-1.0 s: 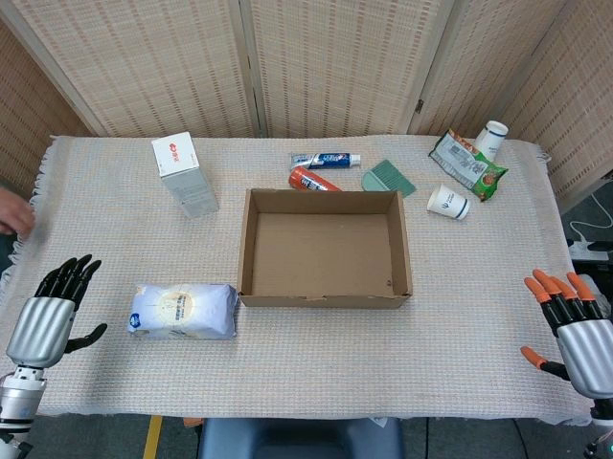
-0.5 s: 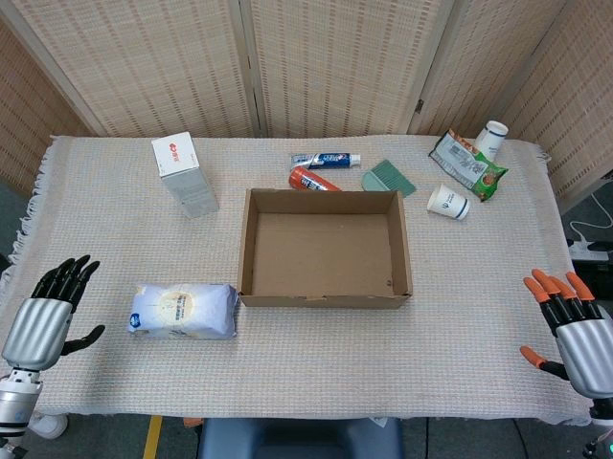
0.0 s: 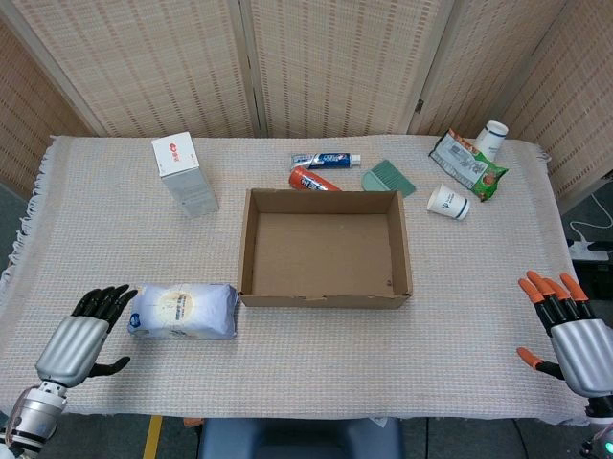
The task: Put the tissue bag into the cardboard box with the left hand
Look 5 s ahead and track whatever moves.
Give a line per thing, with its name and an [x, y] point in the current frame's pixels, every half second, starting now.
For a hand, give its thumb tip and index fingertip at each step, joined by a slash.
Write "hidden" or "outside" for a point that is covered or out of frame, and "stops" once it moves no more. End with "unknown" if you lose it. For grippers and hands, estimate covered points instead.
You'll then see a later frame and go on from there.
lavender tissue bag: [183, 311] [183, 311] [183, 311] [183, 311] [182, 311] [177, 311] [152, 287] [178, 261] [251, 251] [306, 254] [329, 256]
left robot hand: [128, 359]/[136, 292] [172, 354]/[180, 290] [176, 335]/[187, 275] [175, 334]/[186, 275] [173, 334]/[187, 278] [167, 336]/[176, 289] [139, 316]/[149, 264] [163, 291]/[177, 235] [234, 280]/[254, 224] [286, 279]/[307, 225] [310, 279]/[332, 228]
right robot hand: [518, 350]/[520, 280] [520, 349]/[522, 279] [524, 346]/[528, 276] [524, 346]/[528, 276] [525, 345]/[530, 275] [527, 344]/[533, 274] [528, 344]/[535, 274] [531, 343]/[540, 273] [536, 340]/[548, 269] [543, 336]/[558, 264] [545, 334]/[560, 261]

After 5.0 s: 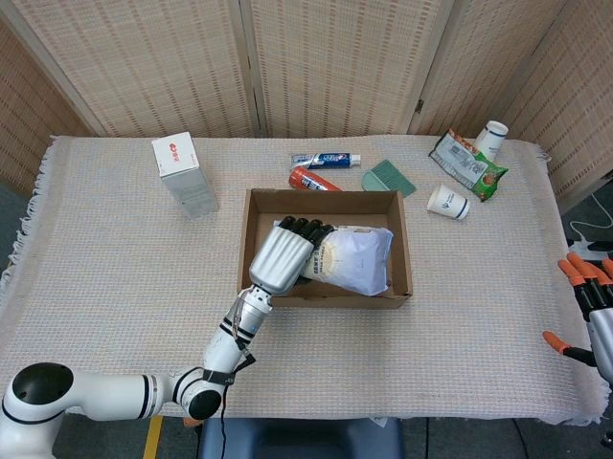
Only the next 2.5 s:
lavender tissue bag: [329, 256] [308, 259] stops
left robot hand: [310, 279]/[332, 228] [302, 269]/[324, 212] [206, 257]/[217, 196] [143, 301]/[157, 241] [118, 319]/[125, 258] [111, 324]/[112, 263]
right robot hand: [545, 334]/[560, 261] [543, 334]/[556, 263] [538, 338]/[550, 267] [534, 343]/[543, 272] [529, 344]/[537, 274] [526, 347]/[532, 276]

